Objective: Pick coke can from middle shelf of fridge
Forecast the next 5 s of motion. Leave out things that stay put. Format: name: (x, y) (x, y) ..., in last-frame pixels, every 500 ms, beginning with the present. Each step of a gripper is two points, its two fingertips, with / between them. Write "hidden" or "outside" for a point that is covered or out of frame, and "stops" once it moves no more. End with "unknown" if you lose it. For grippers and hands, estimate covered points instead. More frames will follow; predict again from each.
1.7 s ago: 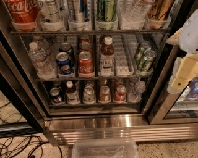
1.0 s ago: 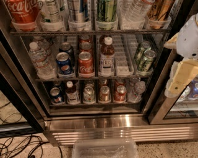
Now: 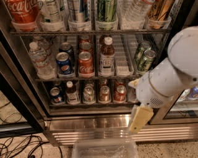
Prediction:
robot gripper with yellow fingers: (131, 133)/(129, 84) (129, 138)/(124, 88) (117, 138)/(116, 88) (100, 135)/(107, 87) (84, 132)/(97, 85) (80, 118)/(100, 77) (79, 111)/(104, 73) (77, 106)/(105, 71) (73, 101)/(102, 67) (72, 98)/(102, 66) (72, 94)/(100, 66)

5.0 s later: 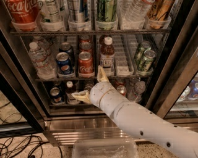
robot gripper with yellow fingers: (72, 94)/(100, 66) (74, 87)/(96, 67) (76, 83)/(96, 67) (77, 79)/(98, 65) (75, 77)/(97, 65) (75, 75)/(96, 64) (75, 73)/(95, 64) (76, 69)/(95, 61) (76, 66)/(95, 58) (76, 64)/(94, 57) (75, 62)/(93, 55)

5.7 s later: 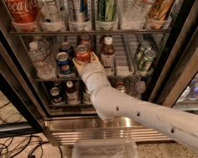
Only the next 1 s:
red Coca-Cola can: (83, 56) (88, 56) (92, 56)
red Coca-Cola can: (86, 53) (86, 57) (86, 62)
red Coca-Cola can: (85, 45) (85, 48) (85, 50)
iced tea bottle with white cap: (107, 57) (109, 57) (112, 57)
robot gripper with yellow fingers: (74, 59)/(92, 52) (78, 60)/(97, 52) (82, 61)/(101, 51)

